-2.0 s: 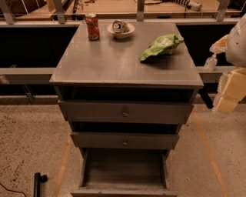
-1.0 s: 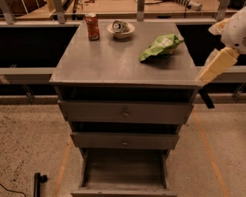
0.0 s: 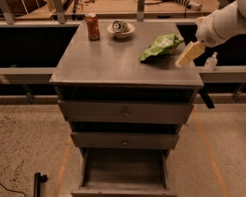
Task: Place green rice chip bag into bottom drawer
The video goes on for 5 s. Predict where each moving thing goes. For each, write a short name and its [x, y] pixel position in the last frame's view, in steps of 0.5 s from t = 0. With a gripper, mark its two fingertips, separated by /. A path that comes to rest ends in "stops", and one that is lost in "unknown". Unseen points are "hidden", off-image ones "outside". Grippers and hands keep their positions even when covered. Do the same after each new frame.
green rice chip bag: [161, 48] [161, 48] [161, 48] [161, 49] [162, 50] [164, 51] [166, 52] [168, 55] [166, 62] [163, 70] [160, 77]
robot gripper with cream fingers: [178, 65]/[196, 21] [167, 65]/[182, 21] [159, 60]/[168, 29] [154, 55]/[158, 38] [156, 52]/[158, 41] [158, 50]/[158, 45] [159, 45]/[159, 42] [162, 48]/[162, 45] [163, 51]/[162, 48] [162, 55]/[162, 52] [162, 59]/[161, 56]

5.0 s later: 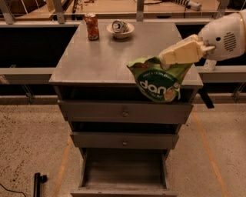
green rice chip bag: [160, 77] [154, 115] [151, 129] [145, 135] [135, 144] [128, 150] [127, 158] [129, 161] [134, 167] [135, 172] [135, 175]
robot gripper with cream fingers: [162, 59]/[161, 56] [154, 99]/[154, 96] [150, 114]/[150, 111] [144, 120]/[144, 117] [135, 130]/[135, 128] [129, 140]/[129, 138] [126, 150]/[126, 147] [128, 153]/[128, 151] [133, 160]/[132, 158] [134, 166]/[134, 163] [134, 168]/[134, 165]

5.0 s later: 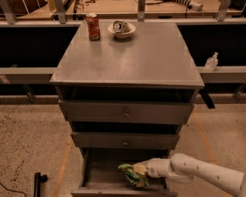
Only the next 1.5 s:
green rice chip bag: [135, 175] [131, 178] stops
robot gripper with cream fingers: [134, 168]/[134, 165] [128, 168]/[139, 160] [129, 165]/[143, 158] [132, 162]/[145, 158]

